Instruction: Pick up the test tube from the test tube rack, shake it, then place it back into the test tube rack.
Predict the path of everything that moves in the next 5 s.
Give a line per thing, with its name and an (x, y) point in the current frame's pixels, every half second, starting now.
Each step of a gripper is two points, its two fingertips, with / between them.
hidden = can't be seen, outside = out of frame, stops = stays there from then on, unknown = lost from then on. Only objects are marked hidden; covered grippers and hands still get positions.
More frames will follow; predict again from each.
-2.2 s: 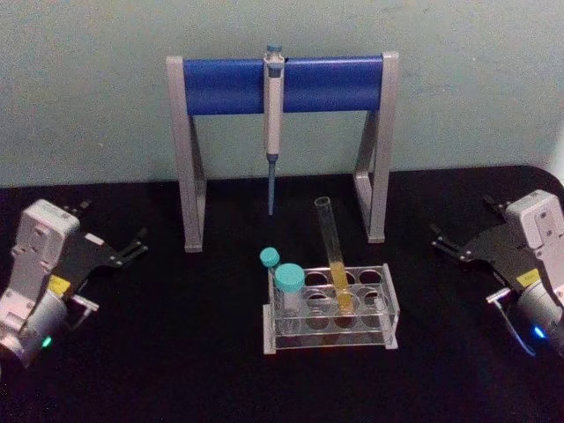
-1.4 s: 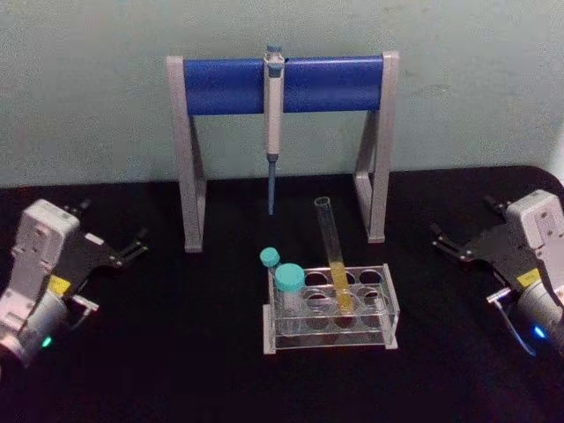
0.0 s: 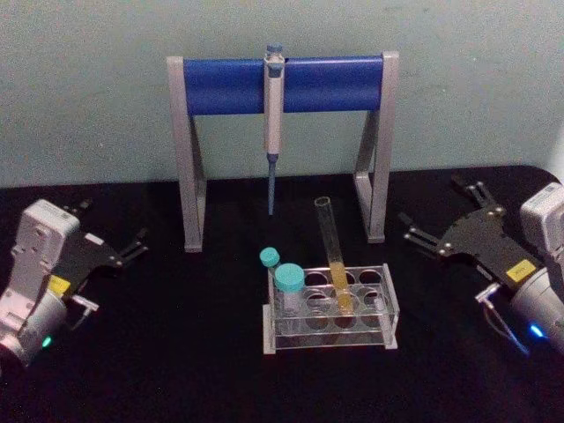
glass test tube with yellow liquid: (334, 256) (334, 256) (334, 256) (334, 256) (334, 256) (334, 256) (334, 256) (334, 256) (335, 256) (336, 255) (342, 231)
robot's right gripper: (405, 214)/(455, 179) (359, 229)/(403, 188) (322, 235)/(360, 193) (308, 237)/(343, 199) (304, 238)/(339, 201) (306, 236)/(342, 201) (306, 236)/(342, 200) (311, 230)/(336, 205) (321, 222)/(329, 214) (321, 222)/(329, 214) (324, 207)/(332, 198)

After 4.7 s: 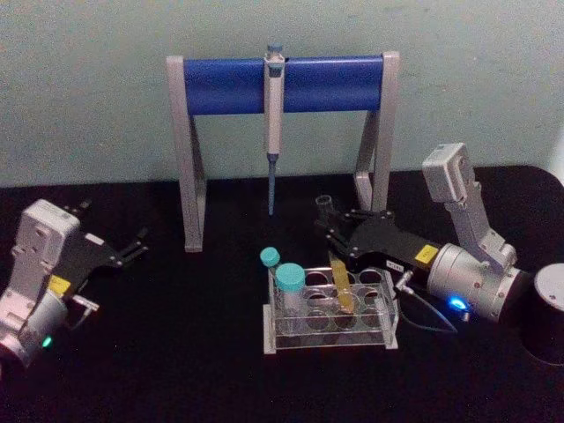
glass test tube with yellow liquid: (336, 254) (345, 220) (356, 194) (355, 192) (355, 207) (370, 214) (397, 183) (368, 171) (371, 202) (391, 185) (363, 194)
robot's right gripper: (321, 221)/(329, 213) (329, 191)/(337, 182) (354, 154)/(364, 146) (355, 156)/(365, 148) (335, 173)/(344, 164) (367, 191)/(376, 180) (386, 147)/(397, 137) (370, 131)/(380, 124) (372, 167)/(380, 158) (384, 142)/(395, 133) (347, 137)/(357, 129)

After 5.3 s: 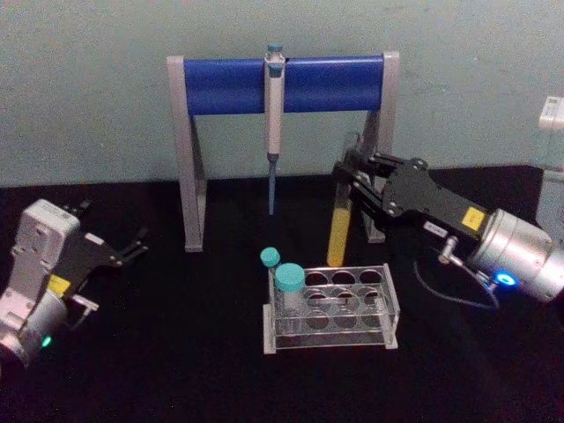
glass test tube with yellow liquid: (345, 200) (366, 200) (377, 172) (354, 181) (360, 185) (370, 189) (360, 203) (352, 217) (346, 228) (342, 238) (340, 245)
robot's right gripper: (342, 164)/(349, 155) (376, 175)/(385, 164) (369, 141)/(380, 131) (348, 142)/(357, 133) (370, 163)/(379, 154) (370, 154)/(380, 145) (357, 170)/(366, 161) (349, 182)/(357, 173) (342, 193)/(350, 184) (336, 204)/(344, 196) (330, 213)/(338, 205)

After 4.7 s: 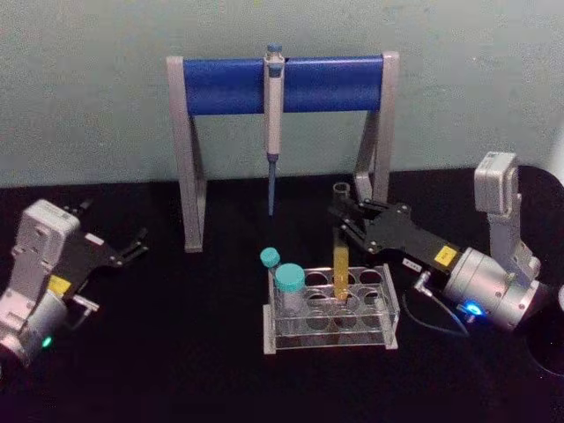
glass test tube with yellow liquid: (341, 242) (339, 247) (338, 252) stops
robot's right gripper: (334, 208)/(342, 199) (329, 216)/(337, 208) (327, 220)/(335, 212) (327, 222)/(335, 213) (327, 222)/(335, 213) (319, 227)/(339, 206) (313, 235)/(347, 200) (320, 221)/(356, 184) (382, 179)/(432, 158) (395, 224)/(443, 207) (395, 222)/(443, 206)

